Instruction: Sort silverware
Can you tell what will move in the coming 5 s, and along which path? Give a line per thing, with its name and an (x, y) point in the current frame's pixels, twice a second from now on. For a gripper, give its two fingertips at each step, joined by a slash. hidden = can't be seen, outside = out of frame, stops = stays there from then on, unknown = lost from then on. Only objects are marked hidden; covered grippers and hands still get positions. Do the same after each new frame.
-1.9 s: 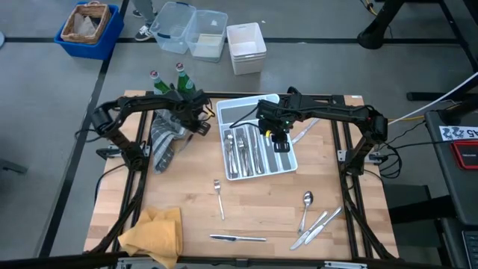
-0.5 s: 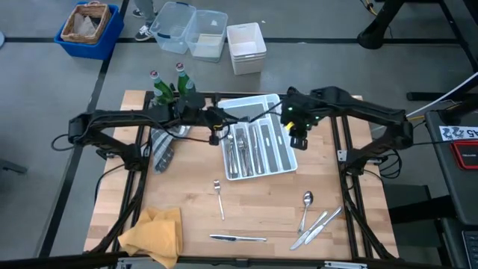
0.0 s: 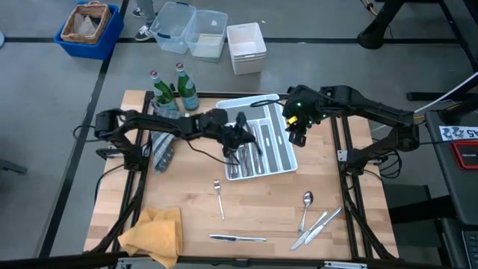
silver table knife: (252, 137) (253, 142) (255, 146) stops
robot's right gripper: (286, 131)/(288, 124) (283, 129)/(285, 123) (281, 128)/(283, 122) (283, 125)/(286, 119) (304, 117)/(309, 114) (309, 122)/(315, 121) (308, 122)/(314, 123) (306, 123)/(311, 125) (307, 123)/(311, 126) (306, 127)/(311, 130) (307, 130)/(310, 132)

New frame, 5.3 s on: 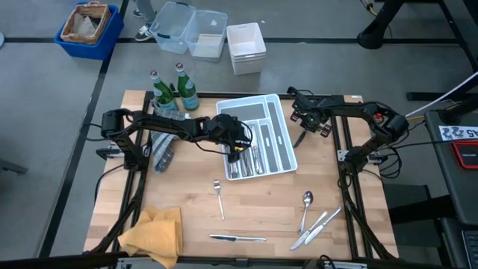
silver table knife: (307, 129) (308, 129) (307, 128) (304, 123) (293, 109) (274, 101) (260, 113) (254, 130) (253, 143) (251, 146) (250, 148)
robot's left gripper: (250, 142)/(250, 146) (250, 142)/(250, 146) (250, 142)/(251, 146) (250, 142)/(251, 145) (250, 142)/(251, 145) (244, 147)/(246, 149) (238, 149)/(240, 151) (218, 150)/(221, 152) stops
robot's right gripper: (308, 131)/(309, 131) (308, 129)/(309, 129) (308, 127)/(309, 128) (304, 122)/(306, 122) (292, 105)/(293, 105) (270, 97)/(271, 96) (255, 116)/(254, 114) (250, 132)/(249, 131) (257, 145)/(255, 145) (259, 151)/(258, 151) (258, 151)/(256, 151)

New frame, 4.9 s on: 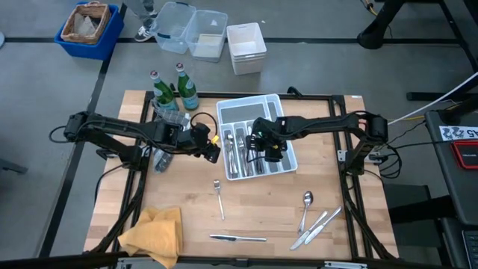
robot's left gripper: (215, 149)/(218, 151) (215, 150)/(218, 151) (217, 172)/(220, 172) (221, 192)/(224, 192) (218, 195)/(222, 195) (216, 192)/(220, 192) (217, 191)/(221, 191) (219, 188)/(223, 187) stops
robot's right gripper: (258, 151)/(256, 151) (259, 150)/(256, 149) (247, 140)/(245, 138) (246, 135)/(245, 132) (254, 132)/(254, 128) (259, 123)/(259, 119) stops

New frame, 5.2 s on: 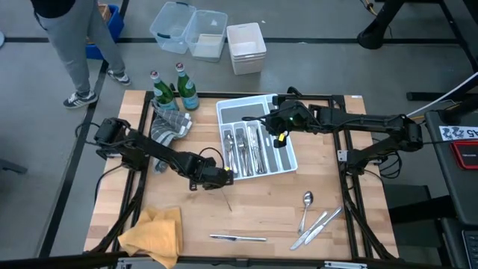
small silver fork: (223, 193) (228, 177) (236, 154) (239, 153) (240, 155) (240, 155) (242, 158) stops
robot's left gripper: (221, 187)/(221, 187) (229, 170)/(229, 170) (242, 142)/(242, 142) (241, 148)/(241, 148) (241, 150)/(242, 150) (240, 151)/(243, 151) (242, 157)/(244, 158) (241, 160)/(243, 161) (241, 165)/(242, 167) (239, 180)/(240, 183) (233, 201)/(233, 203)
robot's right gripper: (262, 122)/(262, 118) (262, 122)/(262, 118) (266, 125)/(266, 121) (266, 126)/(267, 122) (267, 133)/(268, 129) (271, 148)/(272, 145) (289, 170)/(293, 169) (297, 188)/(301, 188) (304, 204)/(309, 204) (308, 212)/(312, 212) (305, 210)/(309, 210)

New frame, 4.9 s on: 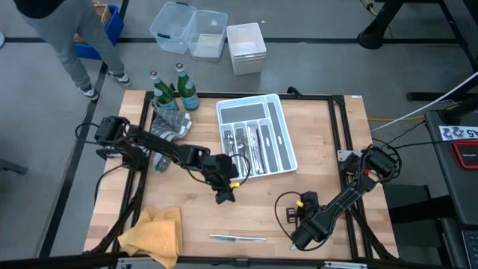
silver spoon: hidden hidden hidden hidden hidden hidden hidden (299, 207) (285, 197) (258, 176) (233, 152)
silver table knife: (308, 231) (308, 231) (308, 231) (308, 231) (308, 231) (310, 232) (320, 239) stops
robot's left gripper: (234, 197)/(235, 200) (231, 205)/(231, 208) (232, 203)/(233, 206) (233, 202)/(233, 205) (233, 202)/(233, 205) (233, 202)/(233, 205) (233, 202)/(233, 205) (233, 201)/(233, 204) (226, 190)/(226, 194) (223, 174)/(223, 178) (222, 174)/(222, 177)
robot's right gripper: (305, 211)/(309, 211) (304, 211)/(308, 211) (305, 209)/(309, 209) (305, 207)/(309, 207) (308, 205)/(312, 205) (306, 205)/(310, 205) (306, 202)/(307, 202) (303, 202)/(303, 202) (284, 194)/(285, 194) (256, 174)/(256, 174) (234, 146)/(234, 146)

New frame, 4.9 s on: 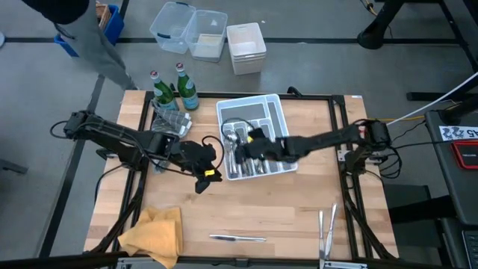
robot's left gripper: (221, 176)/(222, 179) (222, 169)/(223, 172) (222, 168)/(223, 171) (222, 168)/(223, 171) (221, 168)/(222, 171) (225, 176)/(227, 178) (244, 217)/(244, 220) (246, 233)/(245, 237) (242, 241)/(240, 246) (243, 241)/(242, 246) (243, 237)/(242, 242)
robot's right gripper: (238, 149)/(238, 149) (228, 149)/(228, 149) (229, 152)/(230, 152) (227, 154)/(230, 153) (229, 151)/(231, 151) (234, 153)/(237, 152) (260, 166)/(262, 163) (261, 183)/(263, 180) (263, 190)/(265, 187) stops

